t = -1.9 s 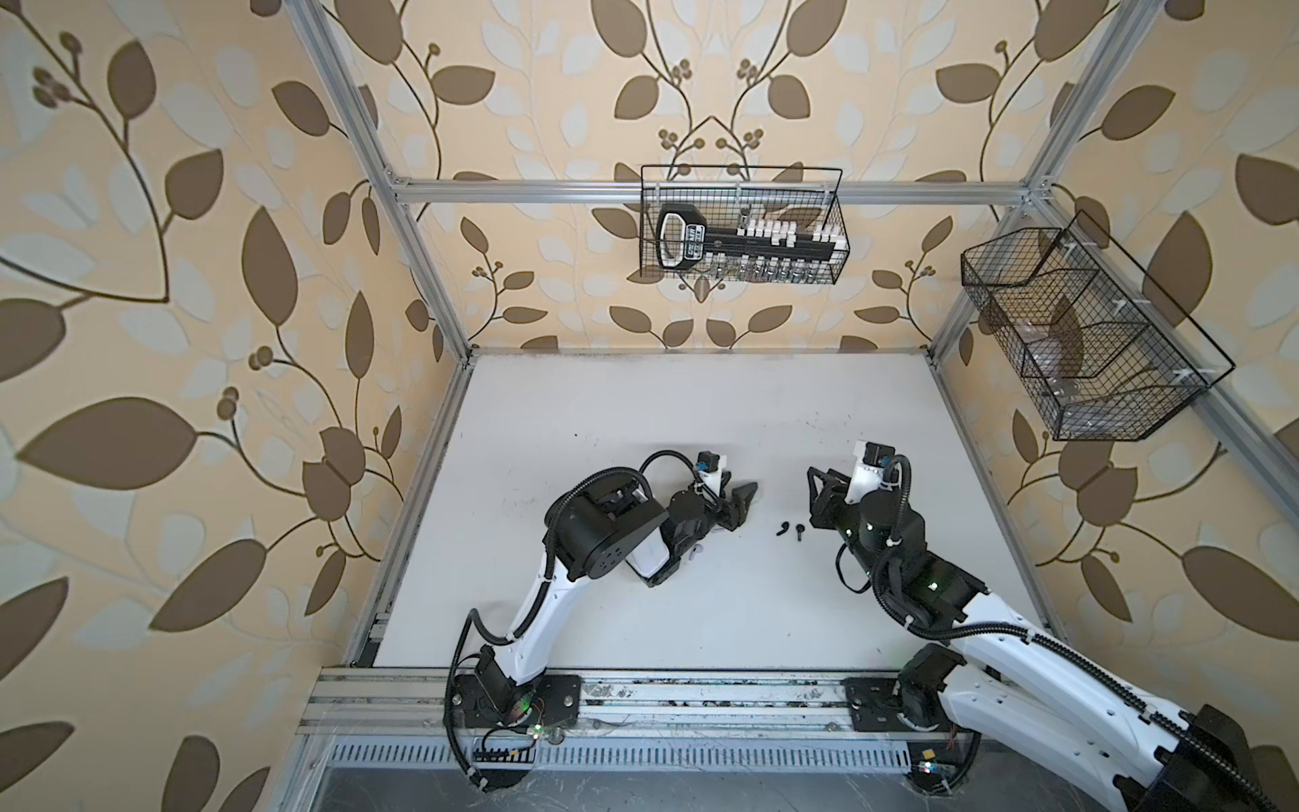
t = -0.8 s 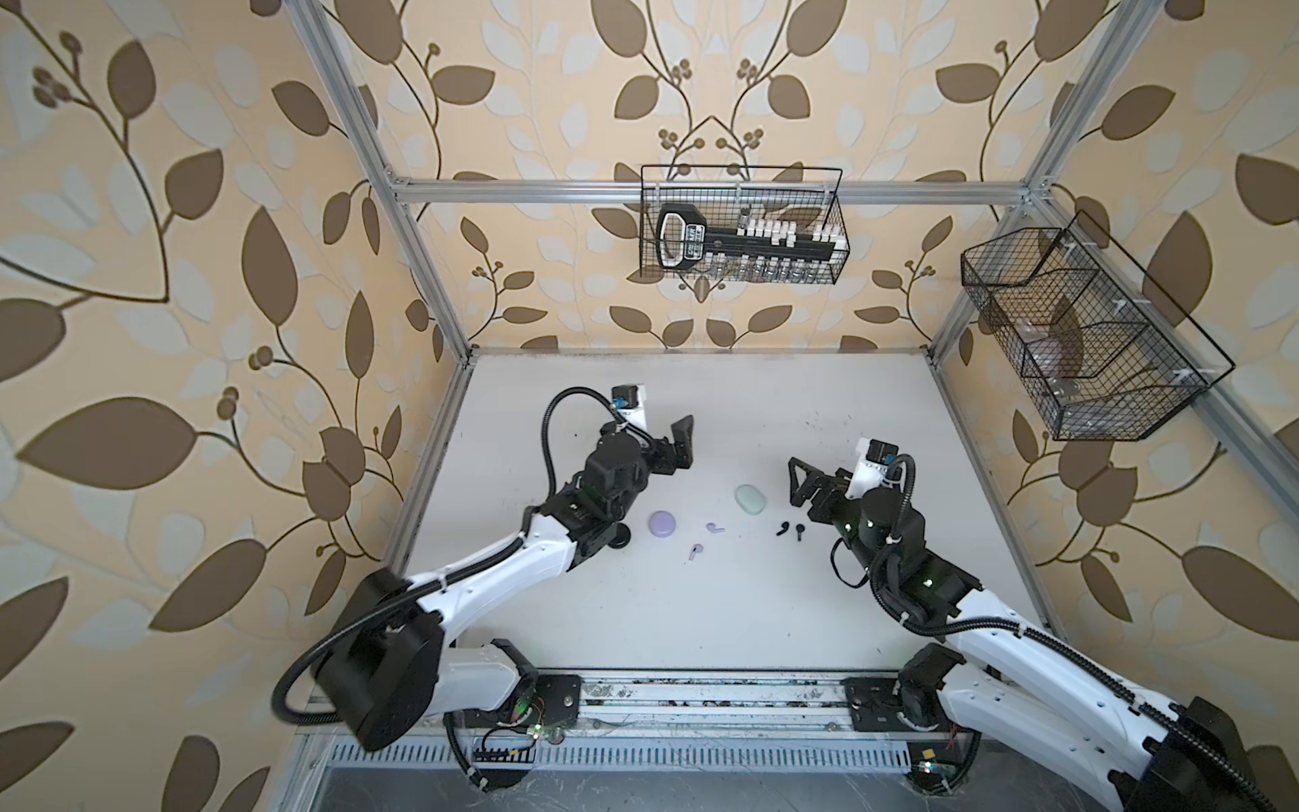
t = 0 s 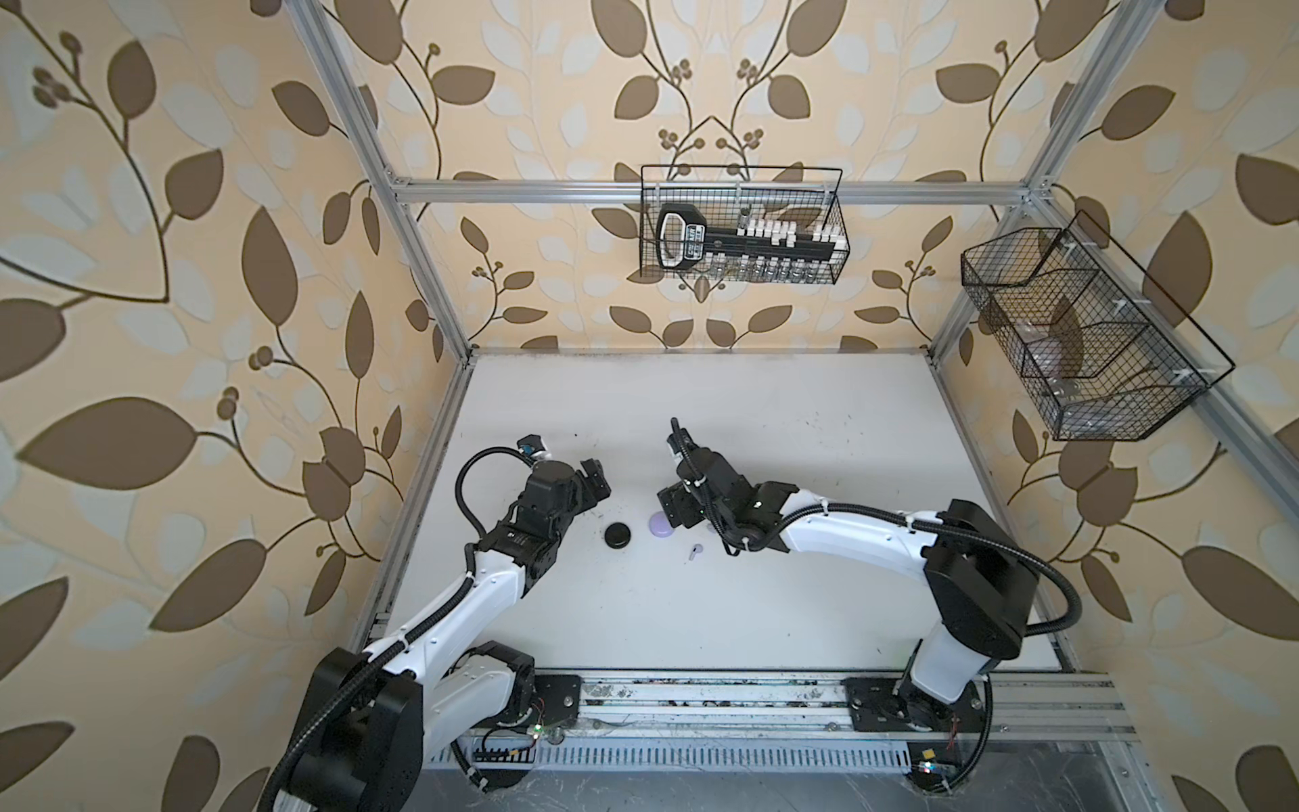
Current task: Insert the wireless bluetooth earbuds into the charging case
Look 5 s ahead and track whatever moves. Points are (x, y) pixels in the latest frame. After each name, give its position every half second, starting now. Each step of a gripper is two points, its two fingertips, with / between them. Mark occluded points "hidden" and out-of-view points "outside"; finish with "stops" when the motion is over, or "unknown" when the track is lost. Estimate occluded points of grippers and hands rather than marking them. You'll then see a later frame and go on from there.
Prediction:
purple charging case: (662, 524) hidden hidden hidden hidden (712, 491) (747, 507) (729, 521) (739, 507) (741, 508) (745, 519)
left gripper: (595, 459)/(582, 465) (578, 465)/(564, 473) (581, 464)/(564, 472) (588, 463)/(572, 471) (614, 463)/(601, 469) (640, 463)/(629, 467) (690, 489)/(674, 479) (718, 505)/(704, 488) (737, 520)/(723, 501) (743, 518)/(729, 502) (747, 529)/(734, 515)
right gripper: (660, 495)/(680, 487) (645, 520)/(668, 510) (645, 530)/(668, 516) (655, 528)/(675, 514) (677, 515)/(697, 499) (699, 501)/(718, 485) (731, 518)/(757, 493) (717, 531)/(739, 505) (727, 520)/(749, 493) (728, 521)/(751, 496) (723, 543)/(747, 499)

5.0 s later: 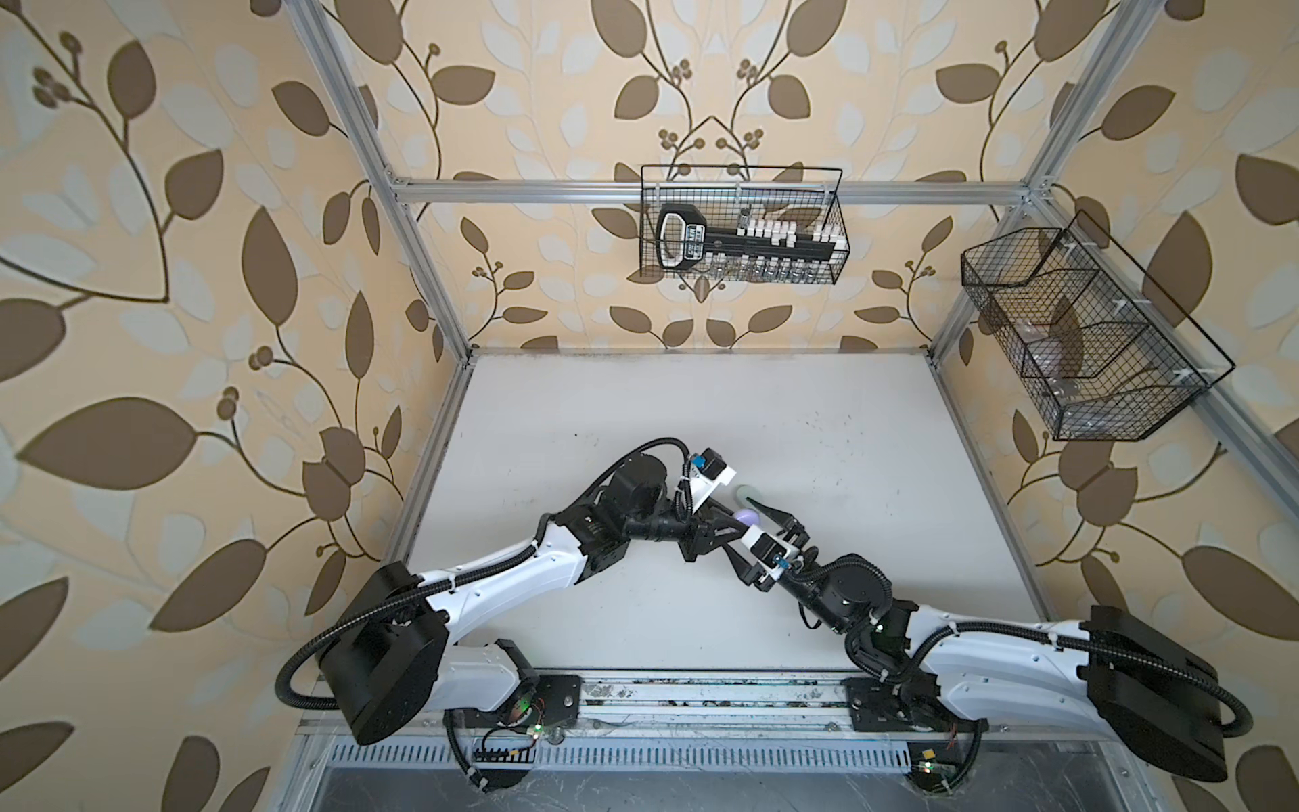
purple charging case: (745, 520) (712, 538) (712, 538) (715, 539) (712, 534) (701, 524) (687, 513) (660, 499) (642, 494) stops
left gripper: (747, 530)/(735, 516) (717, 550)/(702, 532) (717, 550)/(704, 530) (718, 554)/(706, 533) (715, 551)/(701, 531) (705, 539)/(690, 522) (694, 527)/(676, 513) (670, 512)/(650, 503) (652, 506)/(632, 500) stops
right gripper: (723, 544)/(747, 499) (718, 550)/(741, 510) (717, 552)/(735, 516) (725, 540)/(740, 508) (743, 513)/(765, 489) (764, 486)/(794, 468) (756, 468)/(784, 462) (725, 489)/(744, 485) (704, 514)/(720, 505) (702, 522)/(717, 511) (704, 531)/(718, 520)

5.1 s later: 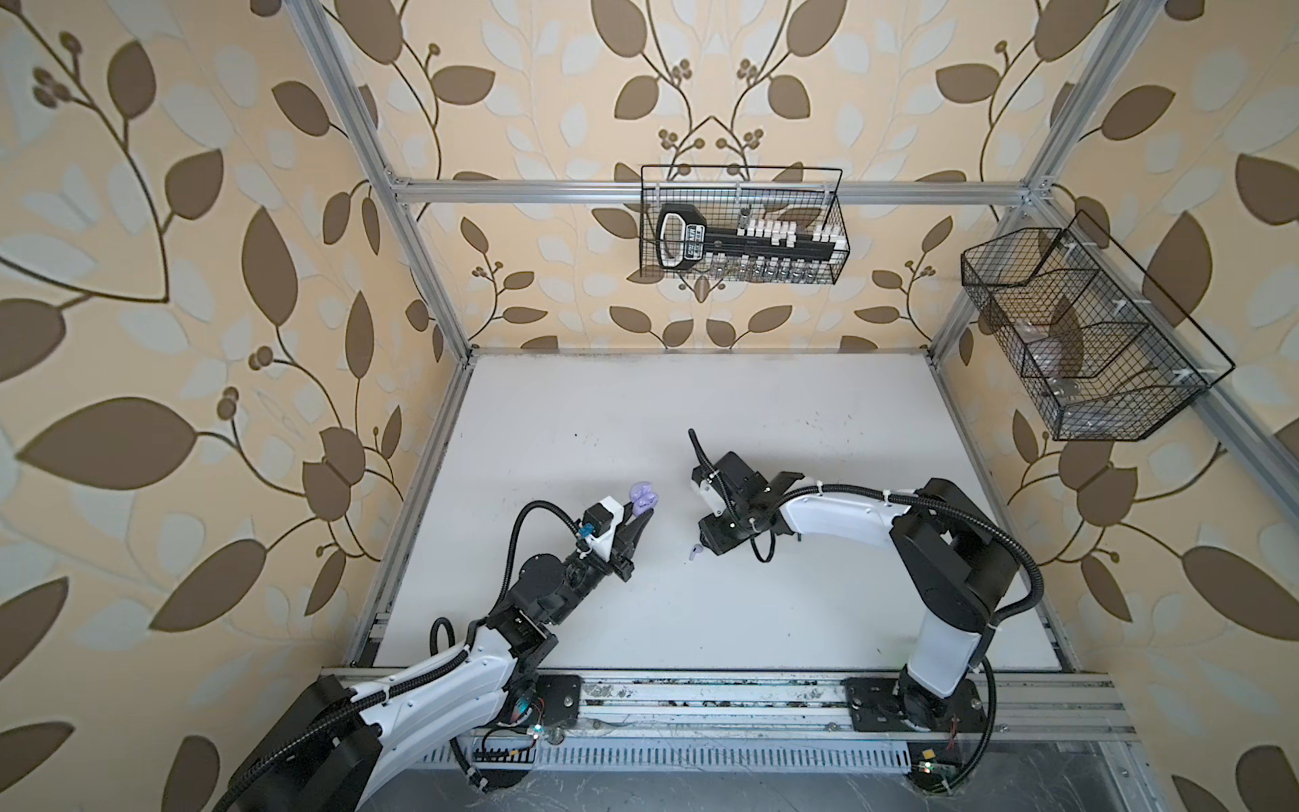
purple charging case: (643, 497) (643, 497) (643, 497) (643, 497) (644, 498) (649, 500) (656, 502) (666, 507) (674, 514) stops
left gripper: (654, 510)/(633, 503) (654, 510)/(633, 503) (654, 510)/(633, 503) (654, 510)/(633, 503) (654, 510)/(634, 503) (659, 510)/(639, 504) (665, 514)/(645, 506) (674, 519)/(656, 509) (683, 528)/(665, 515) (692, 538)/(674, 522) (690, 536)/(672, 522)
right gripper: (704, 534)/(718, 522) (704, 533)/(716, 522) (703, 532)/(714, 523) (703, 531)/(712, 524) (704, 529)/(710, 523) (703, 521)/(709, 515) (717, 509)/(723, 503) (730, 496)/(736, 488) (714, 506)/(720, 496) (690, 522)/(696, 510) (684, 518)/(692, 507)

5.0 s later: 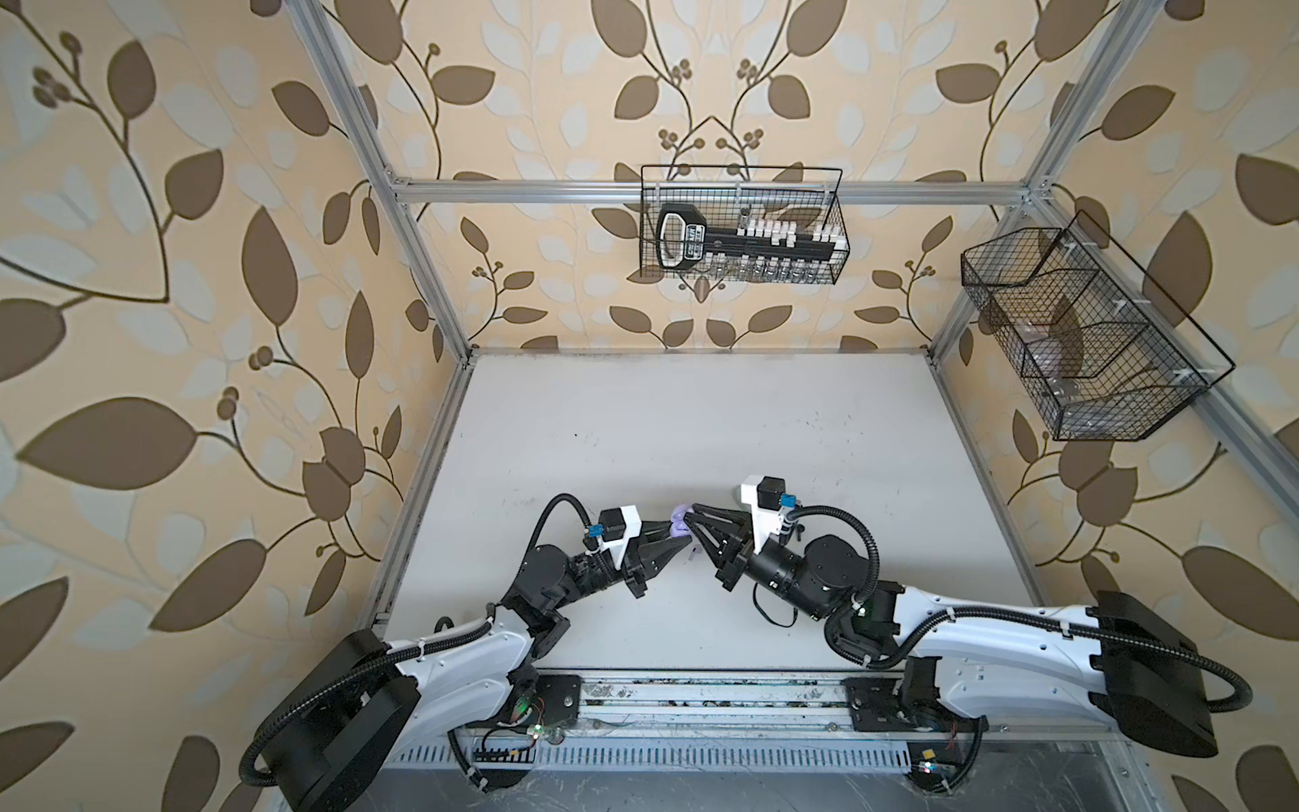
purple charging case: (680, 522) (678, 522) (679, 521) (681, 520) (683, 521) (685, 524) (687, 527) (690, 531) (694, 538) (701, 544) (703, 545)
first purple earbud: (686, 514) (682, 516) (682, 519) (682, 522) (683, 525) (685, 527) (687, 529) (689, 532) (691, 538) stops
left gripper: (690, 536)/(672, 522) (688, 536)/(670, 522) (688, 536)/(670, 522) (688, 536)/(670, 522) (689, 537)/(671, 523) (691, 541)/(675, 525) (693, 543)/(677, 527) (697, 548)/(680, 530) (701, 554)/(683, 535) (707, 562)/(688, 540) (708, 563)/(691, 542)
right gripper: (684, 518)/(692, 507) (680, 520)/(688, 507) (685, 521)/(699, 504) (691, 523)/(710, 501) (697, 522)/(717, 501) (705, 519)/(720, 504) (704, 521)/(714, 509) (699, 525)/(710, 512) (697, 528)/(709, 513) (695, 536)/(712, 508) (703, 533)/(723, 498)

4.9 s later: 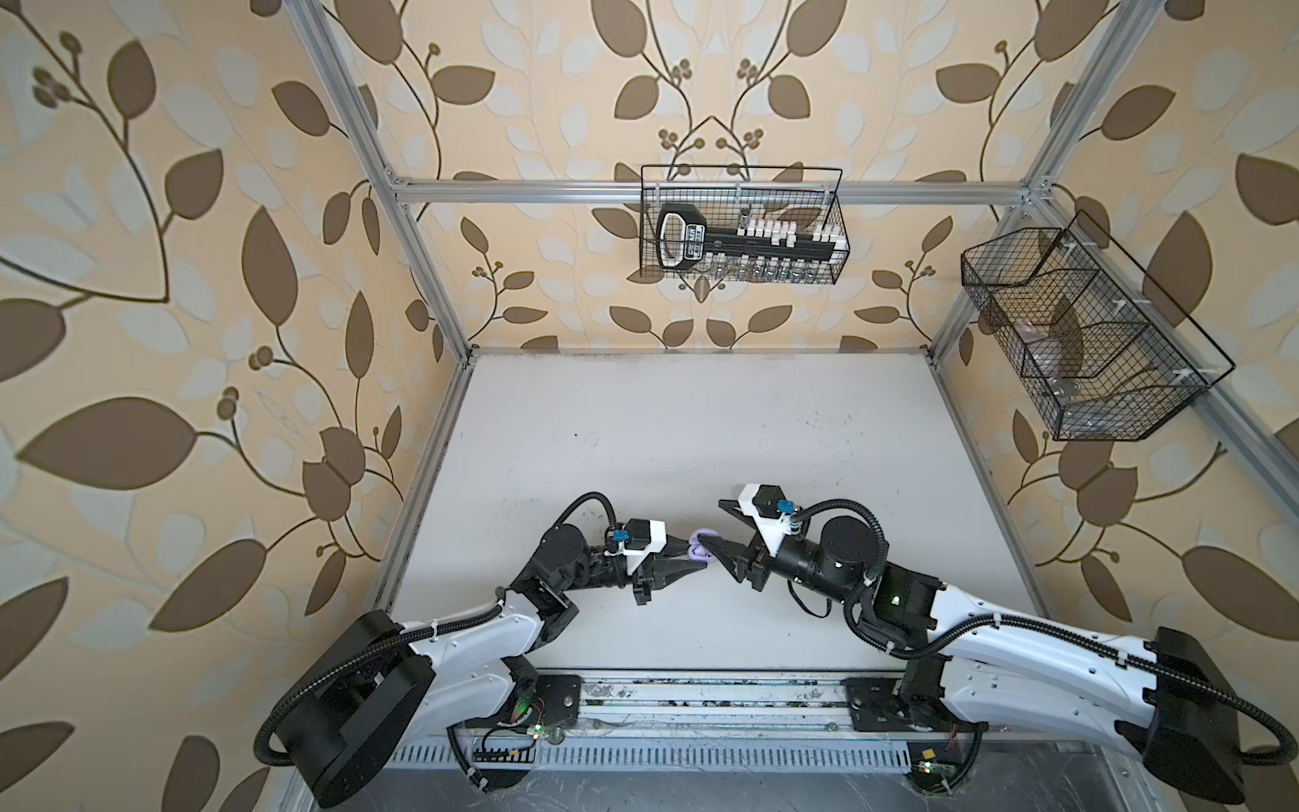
purple charging case: (702, 544) (694, 535) (665, 507) (644, 497) (637, 496) (624, 491) (603, 483) (603, 484) (603, 485) (605, 486) (615, 490)
first purple earbud: (696, 544) (689, 534) (663, 509) (642, 499) (635, 498) (622, 493) (601, 485) (601, 486) (601, 487) (603, 488) (613, 492)
left gripper: (708, 562)/(690, 542) (700, 552)/(683, 534) (675, 521)/(654, 512) (655, 510)/(632, 504) (650, 509)/(627, 505) (637, 502)/(614, 499) (617, 491)/(595, 493) (617, 492)/(595, 494) (617, 493)/(595, 495) (619, 494)/(597, 496) (628, 500)/(606, 499)
right gripper: (700, 536)/(718, 501) (721, 512)/(745, 485) (739, 483)/(767, 473) (713, 495)/(730, 486) (703, 499)/(711, 483) (689, 548)/(692, 526) (684, 560)/(690, 540) stops

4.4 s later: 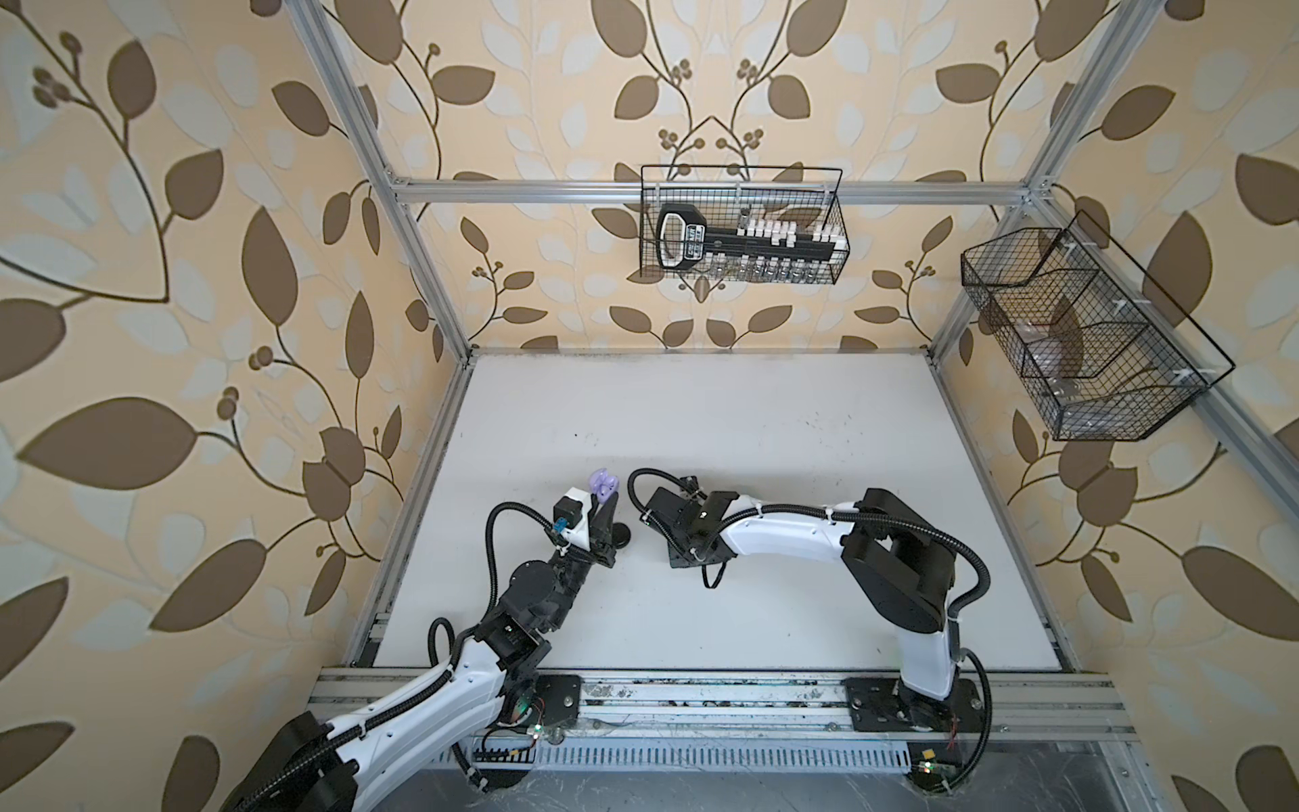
purple charging case: (603, 485) (613, 489) (623, 493) (627, 494) (622, 491) (617, 488) (617, 488) (625, 491) (642, 497) (653, 501) (635, 493)
first purple earbud: (601, 487) (611, 491) (621, 495) (625, 496) (620, 493) (615, 490) (615, 490) (623, 493) (640, 499) (651, 503) (633, 495)
second purple earbud: hidden hidden hidden (696, 556) hidden hidden hidden hidden hidden (694, 532) (662, 534)
left gripper: (617, 493)/(595, 495) (626, 499)/(604, 498) (636, 504)/(613, 502) (639, 506)/(617, 503) (634, 502)/(612, 500) (629, 499)/(607, 498) (629, 498)/(606, 498) (637, 501)/(614, 499) (652, 509)/(632, 503) (663, 511)/(643, 505) (647, 501)/(625, 497)
right gripper: (684, 560)/(690, 548) (686, 555)/(691, 542) (687, 549)/(692, 536) (688, 549)/(692, 535) (687, 556)/(692, 543) (686, 563)/(692, 551) (686, 566)/(690, 557) (688, 566)/(692, 558) (694, 551)/(698, 543) (702, 531)/(706, 521) (712, 528)/(717, 512)

